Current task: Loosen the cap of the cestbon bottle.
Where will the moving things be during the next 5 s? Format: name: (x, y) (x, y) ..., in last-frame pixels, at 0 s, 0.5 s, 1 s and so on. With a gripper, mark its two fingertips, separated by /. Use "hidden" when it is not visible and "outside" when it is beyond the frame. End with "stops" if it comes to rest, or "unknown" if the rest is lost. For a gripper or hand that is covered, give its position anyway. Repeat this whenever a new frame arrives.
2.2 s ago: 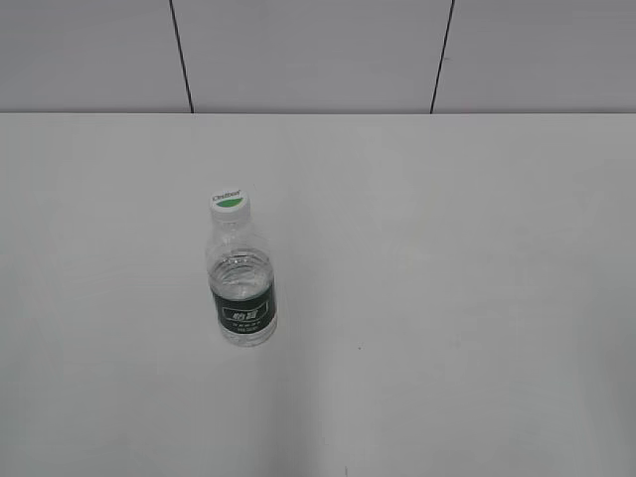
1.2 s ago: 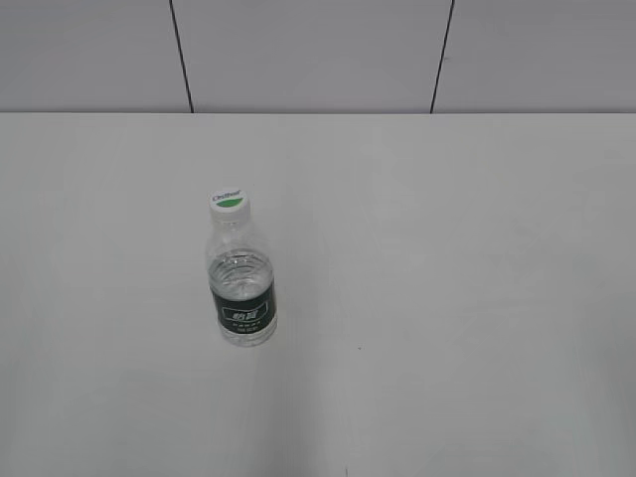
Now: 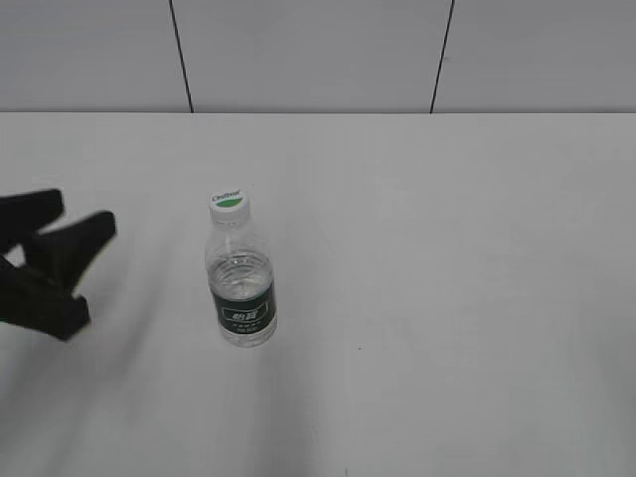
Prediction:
clear water bottle with green label: (240, 273) (240, 273) (240, 273) (240, 273) (240, 273) (240, 273) (240, 272) (240, 269) (252, 249) (296, 194) (318, 215)
white and green bottle cap: (230, 205) (230, 205) (230, 205) (230, 205) (230, 205) (229, 204) (228, 203) (229, 201) (240, 180) (285, 121) (312, 143)
robot's left gripper: (59, 188)/(95, 203) (200, 321)/(219, 347) (166, 313)/(191, 329) (177, 303)/(215, 335) (223, 259)/(256, 294) (263, 240)/(288, 269) (265, 241)/(289, 270) (268, 244)/(288, 269) (279, 224)/(298, 247) (328, 170)/(347, 190) (371, 216)/(388, 238)

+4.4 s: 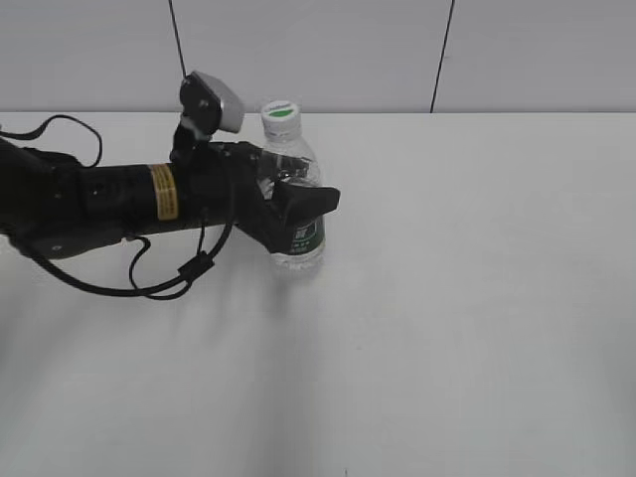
clear water bottle with green label: (291, 190) (313, 211) (336, 231) (350, 246) stops
white and green bottle cap: (280, 116) (307, 139) (333, 161) (351, 178) (354, 182) stops
robot's left gripper: (316, 174)/(335, 195) (368, 209)/(386, 231) (375, 220)/(392, 242) (382, 232)/(396, 258) stops
robot's right gripper: outside outside outside outside (487, 126)/(554, 145) (364, 142)/(424, 150) (336, 172)/(394, 173) (329, 178)/(387, 180) (323, 190)/(380, 190) (328, 178)/(370, 178) (330, 178)/(370, 178)

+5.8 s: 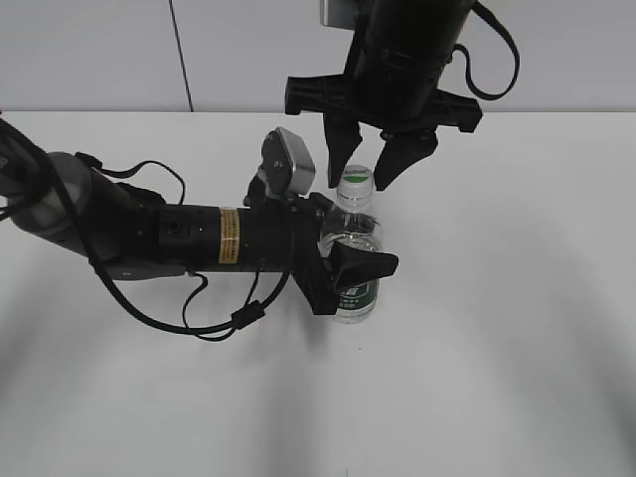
white and green bottle cap: (355, 182) (355, 182) (355, 183) (355, 182) (358, 169) (366, 152) (423, 134) (533, 170) (567, 224) (559, 251) (556, 261)
robot's right gripper: (331, 186)/(371, 186) (334, 188)/(367, 185) (343, 197)/(357, 176) (353, 200)/(348, 174) (357, 198)/(343, 173) (363, 178)/(348, 153) (388, 146)/(395, 122) (522, 173)/(546, 170) (554, 229)/(580, 225) (543, 261)/(567, 258) (540, 265)/(564, 262)

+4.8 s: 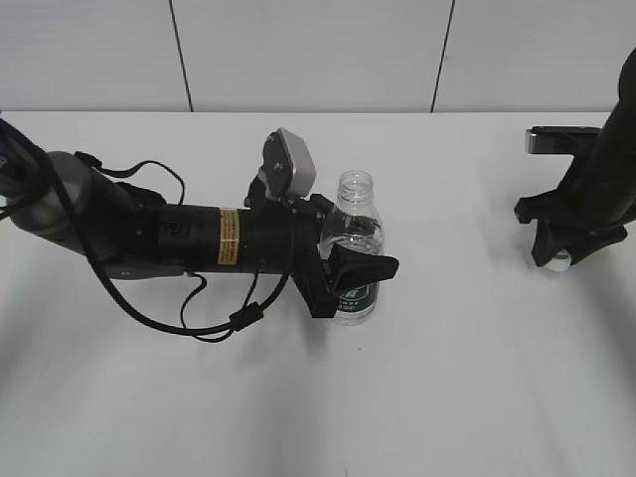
white and green bottle cap: (556, 259) (555, 263) (554, 267) (556, 272) stops
robot's left gripper: (385, 239)/(397, 266) (385, 239)/(397, 266) (385, 240)/(397, 267) (385, 240)/(397, 268) (382, 242)/(397, 277) (386, 200)/(405, 241) (348, 58)/(381, 85) (13, 81)/(78, 89) outside outside outside
robot's right gripper: (541, 264)/(565, 261) (540, 264)/(564, 261) (540, 264)/(564, 261) (531, 266)/(572, 262) (530, 221)/(574, 219) (537, 205)/(582, 204) (555, 184)/(603, 183) (586, 171)/outside (633, 163)/outside outside outside

